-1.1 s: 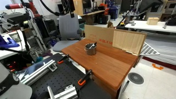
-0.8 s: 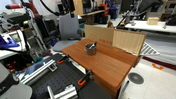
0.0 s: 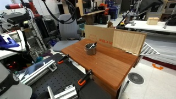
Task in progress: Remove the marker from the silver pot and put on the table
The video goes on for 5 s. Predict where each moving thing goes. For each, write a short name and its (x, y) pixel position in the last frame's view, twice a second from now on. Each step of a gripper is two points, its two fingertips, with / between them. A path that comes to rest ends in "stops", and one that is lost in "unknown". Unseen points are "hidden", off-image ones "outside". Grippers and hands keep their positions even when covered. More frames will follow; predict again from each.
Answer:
black and white marker: (92, 46) (92, 46) (92, 46) (92, 46) (92, 46) (92, 46) (92, 47) (92, 47) (92, 47) (92, 44) (93, 41)
gripper: (79, 24)/(74, 20) (85, 31)/(80, 26) (91, 35)/(87, 31) (96, 39)/(92, 35) (98, 43)/(94, 39) (97, 45)/(94, 41) (98, 46)/(95, 43) (98, 46)/(97, 45) (98, 45)/(97, 45) (98, 43)/(97, 42) (100, 39)/(100, 38)

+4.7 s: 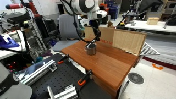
black and white marker: (92, 43) (94, 41) (99, 43) (101, 51) (103, 57) (104, 59) stops
gripper: (99, 41)/(98, 40) (102, 39)/(102, 38) (108, 42)/(107, 41) (110, 51)/(109, 50) (111, 58)/(110, 57) (112, 61)/(111, 60) (114, 62)/(111, 57) (115, 60)/(112, 54) (116, 49)/(112, 44) (115, 40)/(110, 35) (114, 40)/(109, 36)

